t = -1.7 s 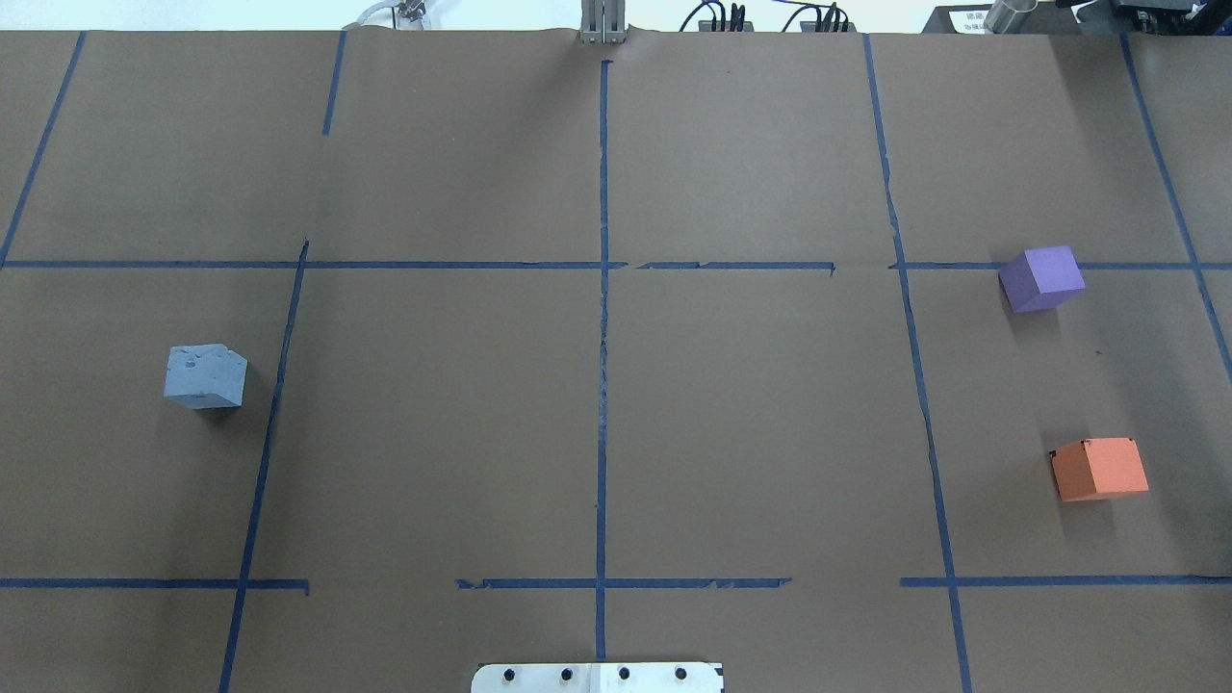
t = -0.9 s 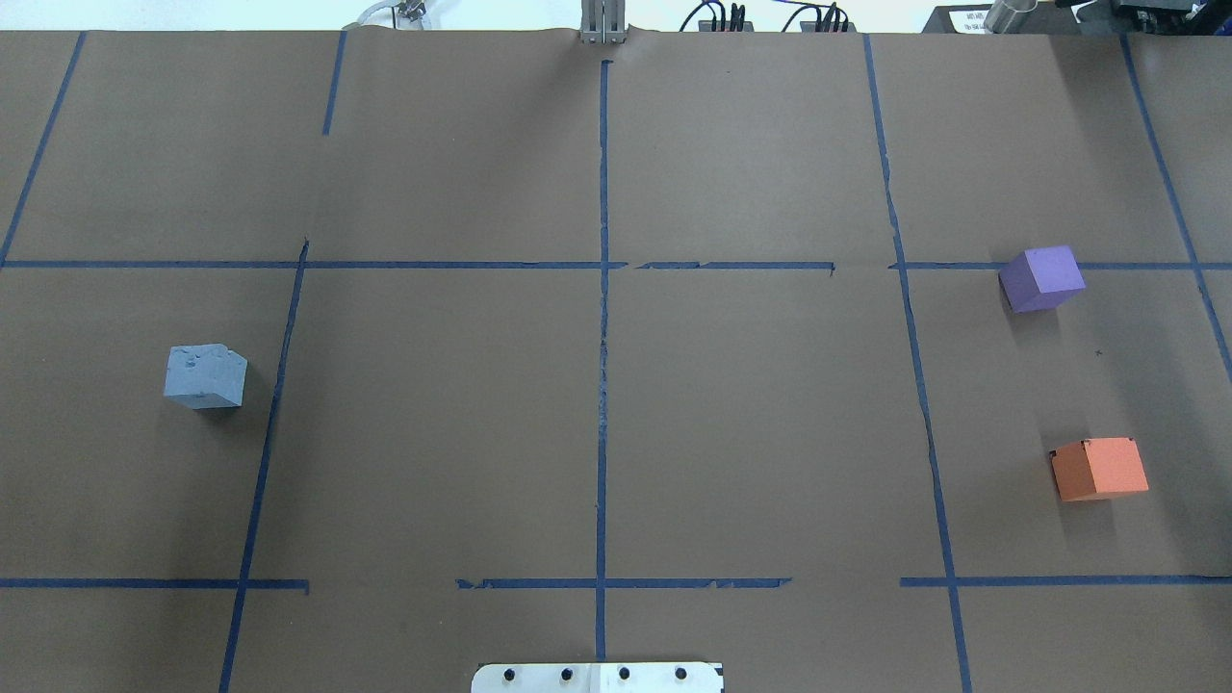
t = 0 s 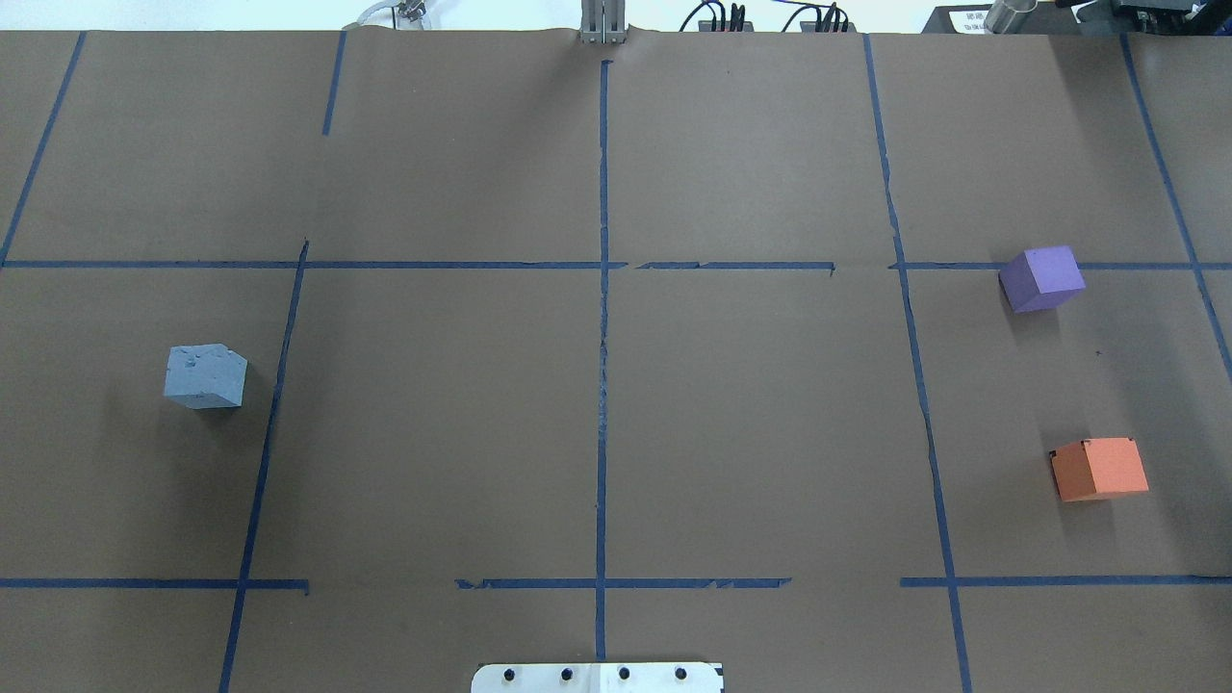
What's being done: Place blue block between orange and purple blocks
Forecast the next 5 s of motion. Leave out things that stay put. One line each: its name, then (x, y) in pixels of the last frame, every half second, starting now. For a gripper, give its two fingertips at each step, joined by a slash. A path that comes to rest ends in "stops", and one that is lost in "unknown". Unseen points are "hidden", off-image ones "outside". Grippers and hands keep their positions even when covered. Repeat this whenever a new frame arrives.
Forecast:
light blue block: (206, 375) (206, 375) (206, 375) (213, 375) (260, 364) (378, 353) (526, 355) (569, 360) (580, 362) (591, 364) (593, 364)
robot's left gripper: outside (93, 334)/(161, 329) (164, 363)/(230, 355) (186, 375)/(252, 370) (209, 369)/(254, 365) (363, 346)/(410, 347) (527, 348)/(572, 350) (568, 356)/(625, 358) (475, 281)/(552, 284) (225, 201)/(304, 224) outside
robot's right gripper: outside outside outside outside outside outside outside outside outside (1227, 274)/outside (939, 268)/(1018, 262)

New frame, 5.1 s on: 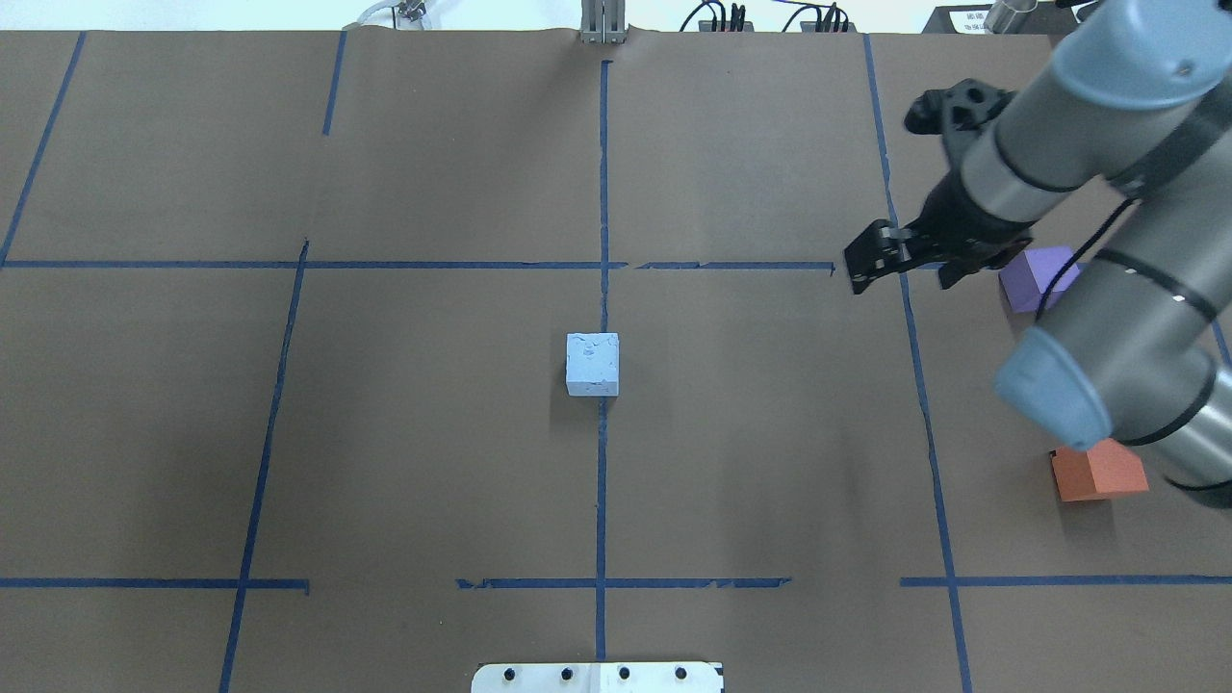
light blue block: (593, 364) (593, 364) (593, 364) (593, 364) (596, 364) (612, 356) (693, 342) (890, 341) (1024, 359) (1074, 379) (1074, 379)
robot's right gripper: (857, 287)/(937, 282) (666, 343)/(747, 344) (567, 344)/(645, 348) (553, 342)/(627, 345) (569, 362)/(638, 363) (579, 365)/(624, 365) (664, 327)/(709, 329) (880, 333)/(927, 328) (1025, 369)/(1069, 367) (1041, 379)/(1103, 376) (1087, 350)/(1156, 346)

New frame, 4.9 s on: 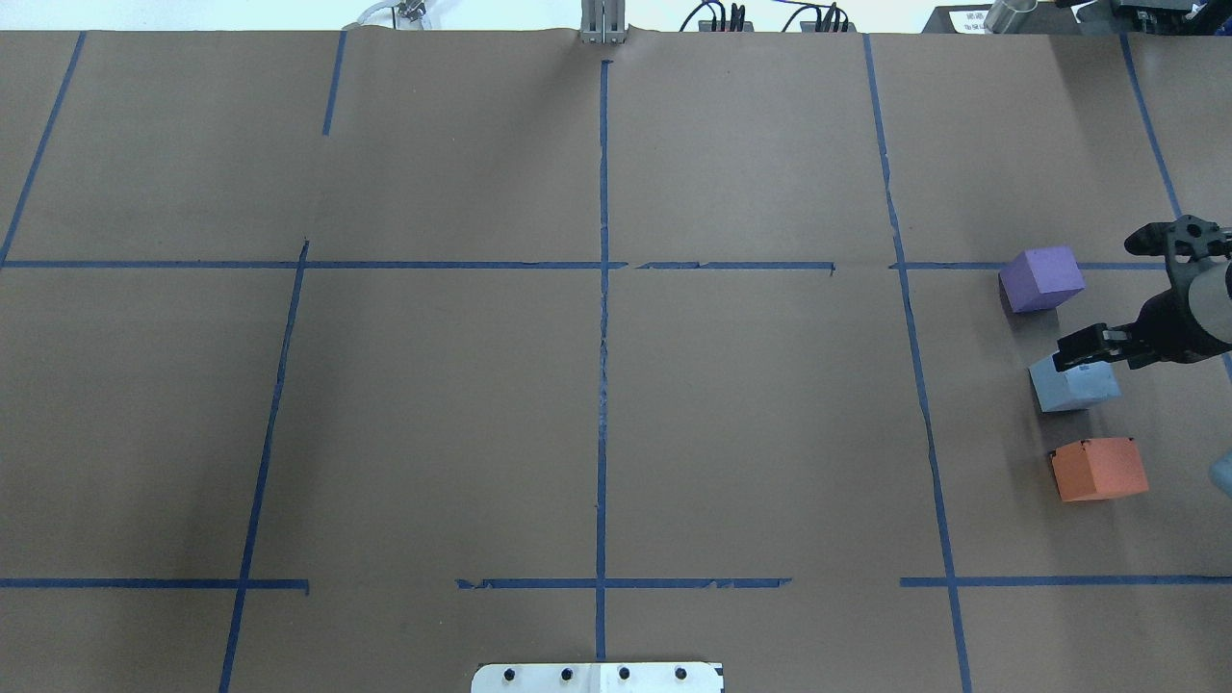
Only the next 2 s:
robot's right gripper: (1057, 364)/(1125, 361) outside outside stops

